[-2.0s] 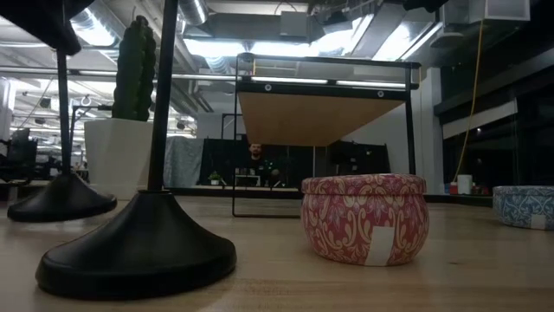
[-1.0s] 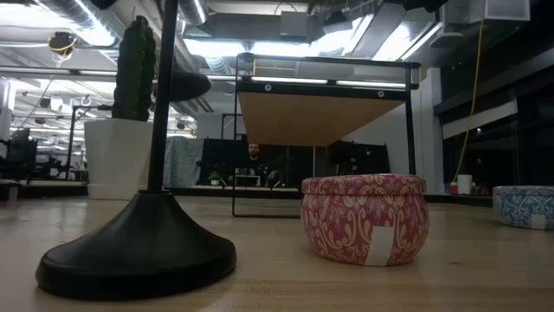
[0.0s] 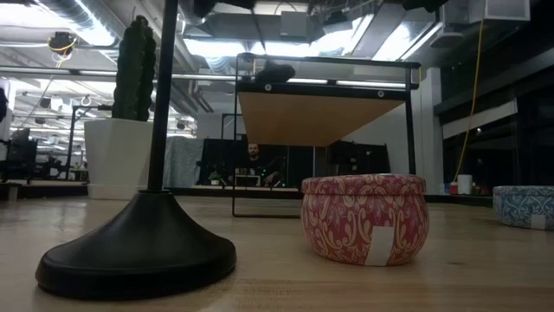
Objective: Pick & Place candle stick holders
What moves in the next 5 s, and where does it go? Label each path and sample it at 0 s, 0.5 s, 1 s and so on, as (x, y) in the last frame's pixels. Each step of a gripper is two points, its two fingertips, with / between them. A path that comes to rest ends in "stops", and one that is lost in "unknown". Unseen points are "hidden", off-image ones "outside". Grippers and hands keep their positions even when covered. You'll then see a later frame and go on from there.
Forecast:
black candlestick holder: (264, 42) (283, 52) (272, 59) (272, 59) (273, 60) (274, 61) (283, 62) stops
robot's left gripper: (255, 6)/(255, 5) (283, 31)/(283, 30) (273, 46)/(273, 46) (276, 56)/(276, 56) (276, 55)/(276, 55) (275, 55)/(276, 54) (277, 54)/(278, 51) (277, 54)/(281, 47) (270, 49)/(273, 44) (240, 57)/(242, 52) (229, 62)/(230, 57)

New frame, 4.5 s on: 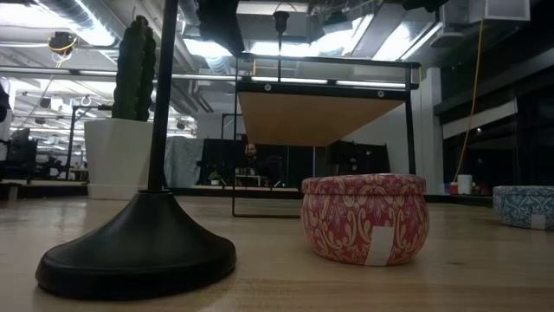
black candlestick holder: (149, 147) (149, 147) (149, 147) (149, 147) (149, 147) (149, 147) (149, 147) (149, 147) (149, 147) (135, 125) (173, 56)
robot's left gripper: (240, 57)/(242, 52) (229, 62)/(230, 57) (215, 57)/(215, 50) (202, 25)/(194, 12) (164, 27)/(142, 10) outside outside outside outside outside outside

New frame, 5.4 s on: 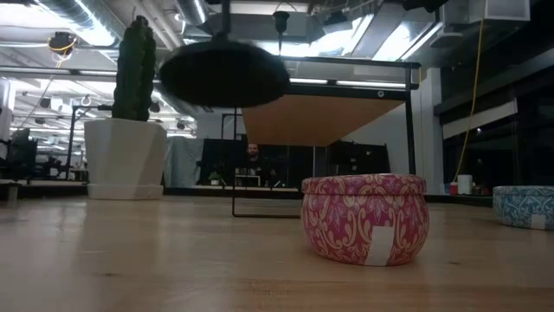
black candlestick holder: (225, 30) (302, 9) (341, 10) (341, 29) (332, 47) (332, 45) (348, 33) (342, 30) (317, 29) (286, 41) (264, 52)
robot's left gripper: outside outside outside outside (340, 12)/(340, 11) (340, 8)/(340, 8) outside outside outside outside (267, 37)/(268, 36)

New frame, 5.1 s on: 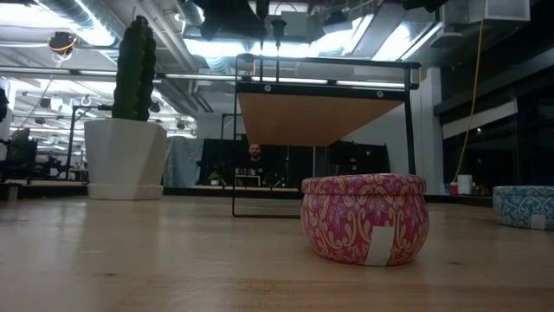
black candlestick holder: (278, 67) (278, 67) (283, 67) (290, 67) stops
black candlestick holder: (261, 54) (242, 64) (250, 71) (264, 68) (262, 65) (263, 66) (272, 68) (274, 60) (280, 51) (287, 50) (293, 49)
robot's left gripper: (265, 38)/(265, 38) (247, 41)/(247, 40) (254, 51)/(254, 51) (271, 52)/(272, 52) (266, 48)/(267, 48) (274, 51)/(274, 51) (285, 51)/(285, 51) (284, 39)/(285, 39) (294, 11)/(295, 10) (302, 12)/(303, 11) (303, 12)/(303, 11)

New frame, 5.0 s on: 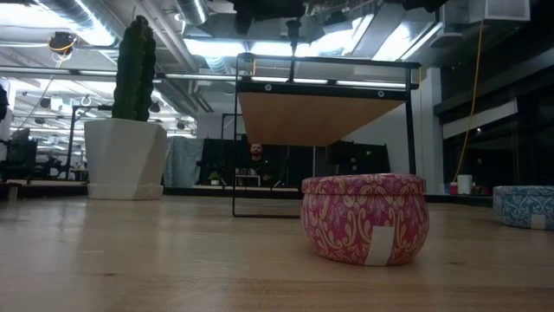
black candlestick holder: (293, 67) (293, 67) (293, 67) (293, 67) (293, 67) (293, 67) (297, 68) (301, 69) (303, 69) stops
robot's left gripper: (303, 11)/(304, 10) (300, 21)/(302, 18) (292, 10)/(297, 0) (258, 47)/(260, 45) (274, 100)/(274, 100) (272, 114)/(272, 114) (277, 124)/(277, 124) (291, 123)/(291, 123) (291, 89)/(291, 89) (286, 53)/(287, 52) (305, 58)/(307, 52)

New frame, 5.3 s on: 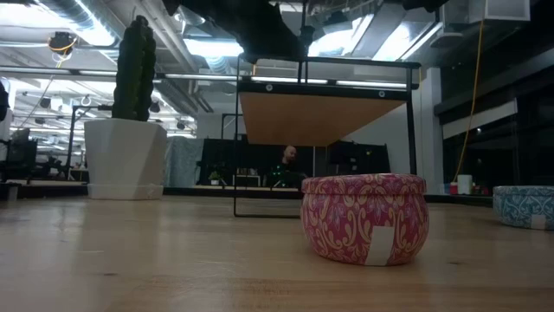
black candlestick holder: (301, 47) (296, 50) (282, 61) (281, 61) (281, 61) (278, 63) (274, 66) stops
robot's left gripper: (305, 58)/(307, 54) (298, 68)/(298, 67) (283, 84)/(283, 83) (277, 86)/(278, 86) (279, 86)/(281, 85) (279, 84)/(284, 83) (259, 73)/(265, 72) (253, 51)/(256, 49) (237, 12)/(235, 8) (210, 13)/(205, 7) (207, 27)/(201, 21)

